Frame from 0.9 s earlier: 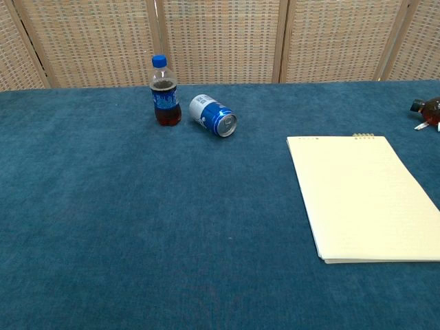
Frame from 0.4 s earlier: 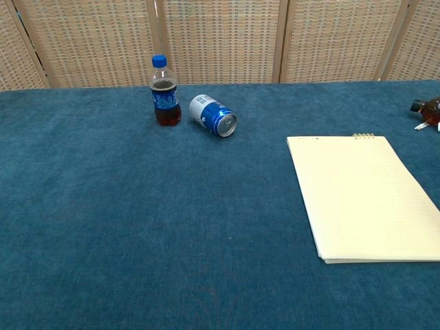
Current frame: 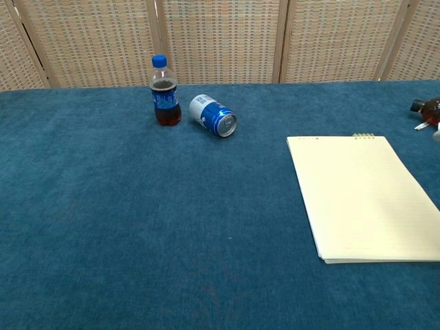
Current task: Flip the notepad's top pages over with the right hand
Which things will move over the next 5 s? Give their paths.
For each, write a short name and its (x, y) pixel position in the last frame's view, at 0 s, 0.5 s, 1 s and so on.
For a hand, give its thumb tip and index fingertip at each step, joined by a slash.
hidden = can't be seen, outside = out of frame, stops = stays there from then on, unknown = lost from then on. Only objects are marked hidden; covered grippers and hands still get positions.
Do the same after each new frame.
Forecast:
yellow spiral notepad: (367, 199) (367, 199) (367, 199) (367, 199) (363, 194) (359, 189) (357, 187) (361, 195) (364, 225) (369, 256) (371, 235)
right robot hand: (439, 199)/(434, 136) (439, 252)/(400, 195) (439, 260)/(393, 201) (438, 260)/(385, 202) (427, 244)/(385, 206) (403, 212)/(369, 186) (379, 189)/(360, 173) (383, 190)/(372, 183) (404, 212)/(389, 203) (434, 252)/(425, 237) (416, 167)/(418, 145)

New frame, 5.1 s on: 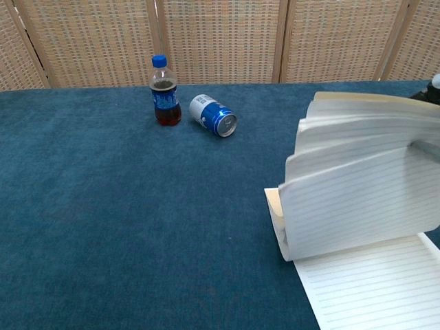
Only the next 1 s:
yellow spiral notepad: (371, 228) (368, 208) (363, 214)
right robot hand: (410, 144)/(415, 120) (393, 104)/(392, 86) (372, 111)/(359, 74)

